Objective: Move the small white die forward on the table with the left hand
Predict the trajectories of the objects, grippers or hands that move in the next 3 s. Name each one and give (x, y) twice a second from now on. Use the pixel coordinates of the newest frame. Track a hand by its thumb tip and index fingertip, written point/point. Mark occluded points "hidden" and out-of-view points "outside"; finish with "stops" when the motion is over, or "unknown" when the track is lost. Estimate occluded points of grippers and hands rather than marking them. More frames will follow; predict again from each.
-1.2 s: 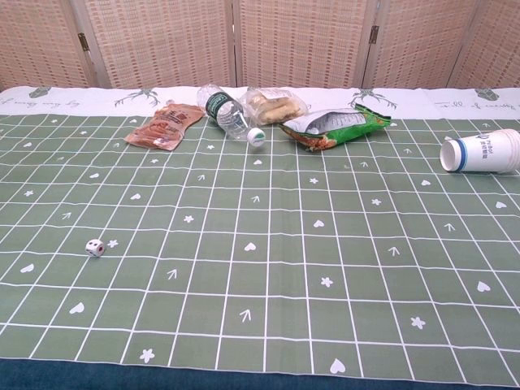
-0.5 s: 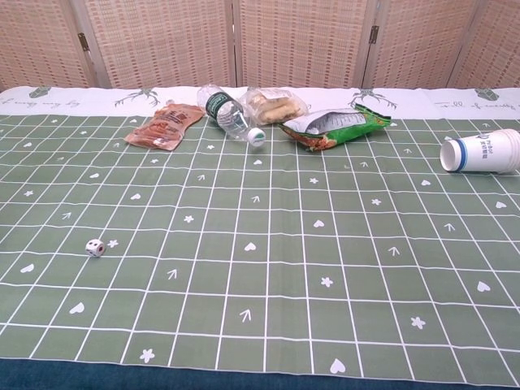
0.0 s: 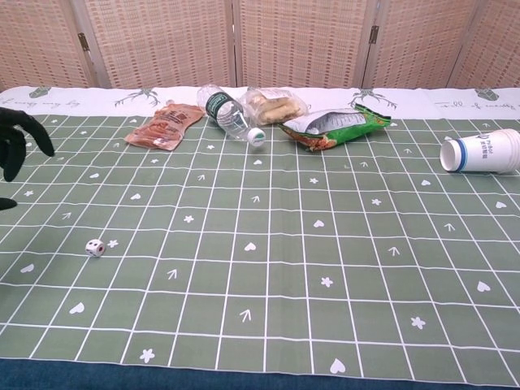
small white die: (95, 248) (95, 248) (95, 248) (96, 248) (98, 243) (131, 214) (155, 197)
left robot hand: (15, 204)/(51, 154) (76, 248)/(104, 213) (88, 255)/(108, 228) (89, 253)/(101, 238) (92, 249)/(101, 235) (96, 194)/(110, 140) (40, 158)/(55, 75)

